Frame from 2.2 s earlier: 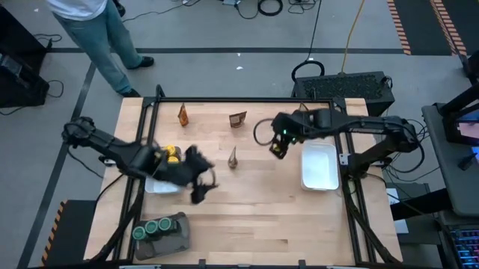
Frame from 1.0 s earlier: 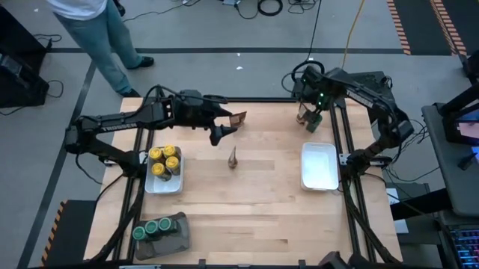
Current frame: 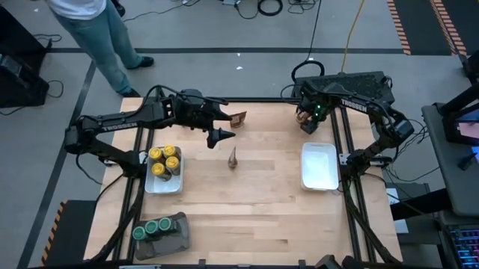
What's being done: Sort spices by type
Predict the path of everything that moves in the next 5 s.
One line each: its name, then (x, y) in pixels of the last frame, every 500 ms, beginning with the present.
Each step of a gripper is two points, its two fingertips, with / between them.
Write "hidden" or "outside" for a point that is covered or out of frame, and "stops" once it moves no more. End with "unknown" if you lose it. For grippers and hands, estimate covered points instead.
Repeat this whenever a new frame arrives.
green-lidded spice jar: (314, 123) (314, 123) (298, 129) (279, 136) (260, 155) (246, 176) (239, 184) stops
robot's left gripper: (233, 119)/(235, 134) (233, 121)/(236, 137) (231, 121)/(232, 137) (224, 119)/(224, 137) (222, 124)/(221, 142) (222, 130)/(217, 149) (220, 137)/(215, 155) (202, 150)/(201, 166) (197, 160)/(198, 178) stops
robot's right gripper: (310, 128)/(317, 120) (314, 129)/(318, 124) (310, 129)/(315, 123) (283, 130)/(287, 123) (263, 158)/(267, 151) (245, 182)/(250, 175) (234, 187)/(238, 179) (237, 185)/(239, 177) (238, 189)/(240, 180) stops

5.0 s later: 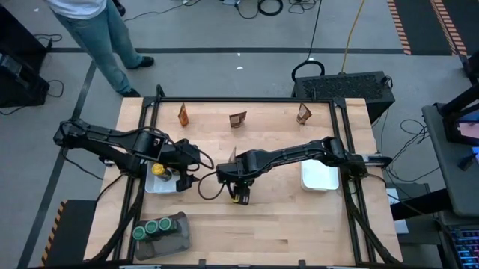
robot's left gripper: (198, 163)/(199, 180) (198, 163)/(200, 180) (198, 163)/(199, 180) (212, 162)/(213, 180) (234, 167)/(232, 186) (247, 181)/(243, 199) (245, 178)/(242, 195) (244, 178)/(241, 195) (244, 179)/(242, 195) (246, 177)/(244, 192) (246, 176)/(245, 191)
robot's right gripper: (240, 190)/(241, 181) (239, 191)/(241, 179) (239, 189)/(241, 176) (253, 172)/(255, 157) (274, 160)/(279, 145) (289, 161)/(296, 148) (285, 164)/(292, 152) stops

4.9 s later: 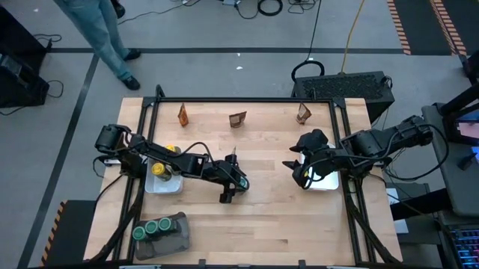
green-lidded spice jar: (242, 185) (242, 185) (240, 179) (209, 189) (185, 210) (167, 226) (165, 234) (168, 238) (172, 238) (176, 235) (179, 230)
robot's left gripper: (246, 176)/(245, 191) (246, 178)/(245, 189) (245, 170)/(244, 181) (213, 178)/(211, 190) (192, 203)/(186, 215) (174, 223)/(165, 235) (171, 231)/(161, 243) (176, 238)/(166, 250) (179, 237)/(169, 249) (186, 234)/(176, 245) (187, 229)/(178, 240)
robot's right gripper: (283, 162)/(290, 150) (284, 162)/(290, 150) (284, 162)/(290, 150) (278, 166)/(283, 154) (257, 177)/(262, 166) (241, 188)/(246, 177) (241, 189)/(246, 177) (243, 192)/(247, 180) (244, 194)/(247, 182) stops

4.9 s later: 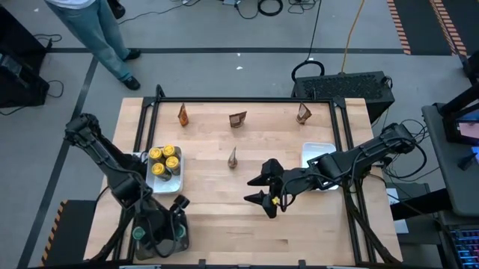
robot's left gripper: (187, 230)/(178, 241) (189, 226)/(180, 237) (189, 221)/(180, 232) (187, 220)/(179, 230) (187, 221)/(178, 231) (187, 223)/(178, 234) (185, 223)/(177, 234) (186, 223)/(177, 235) (186, 223)/(177, 235) (193, 223)/(183, 237) (199, 206)/(192, 220)

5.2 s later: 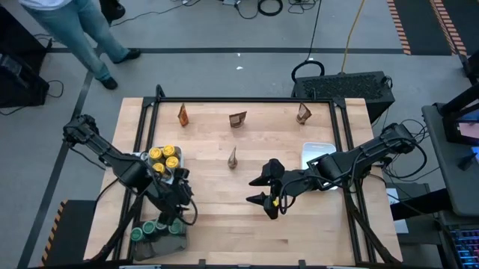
green-lidded spice jar: (176, 226) (176, 226) (176, 226) (175, 230) (175, 234) stops
robot's left gripper: (194, 196)/(190, 210) (189, 188)/(187, 202) (188, 194)/(186, 207) (186, 199)/(184, 212) (185, 205)/(182, 218) (191, 209)/(187, 222) (199, 196)/(196, 210) (201, 195)/(199, 209) (216, 187)/(215, 201) (227, 172)/(227, 185) (231, 149)/(231, 161)
robot's right gripper: (247, 198)/(250, 185) (247, 198)/(250, 185) (247, 199)/(250, 185) (247, 199)/(250, 185) (247, 199)/(250, 185) (248, 199)/(250, 185) (248, 199)/(250, 185) (248, 199)/(251, 185) (253, 198)/(255, 184) (255, 181)/(257, 167) (259, 156)/(263, 144)

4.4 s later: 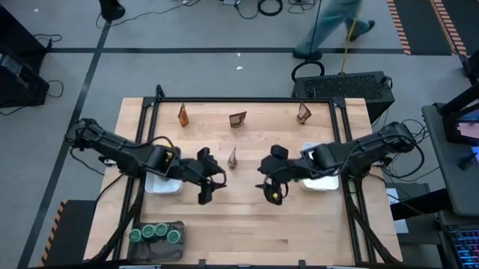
orange spice pouch: (233, 158) (233, 158) (233, 158) (233, 158) (233, 158) (233, 158) hidden hidden hidden hidden (266, 150)
robot's left gripper: (226, 173)/(227, 186) (231, 155)/(230, 167) (234, 145)/(236, 156) (235, 140)/(242, 147) (232, 144)/(243, 150) (229, 149)/(239, 155) (227, 152)/(237, 157) (228, 154)/(236, 159) (232, 159)/(232, 159) (244, 152)/(244, 152) (263, 148)/(263, 148)
robot's right gripper: (256, 186)/(258, 171) (258, 160)/(261, 147) (268, 141)/(268, 137) (274, 139)/(274, 139) (278, 135)/(278, 135) (280, 137)/(280, 137) (279, 136)/(279, 136) (279, 136)/(279, 136) (279, 136)/(279, 136) (282, 132)/(282, 132) (290, 126)/(290, 126)

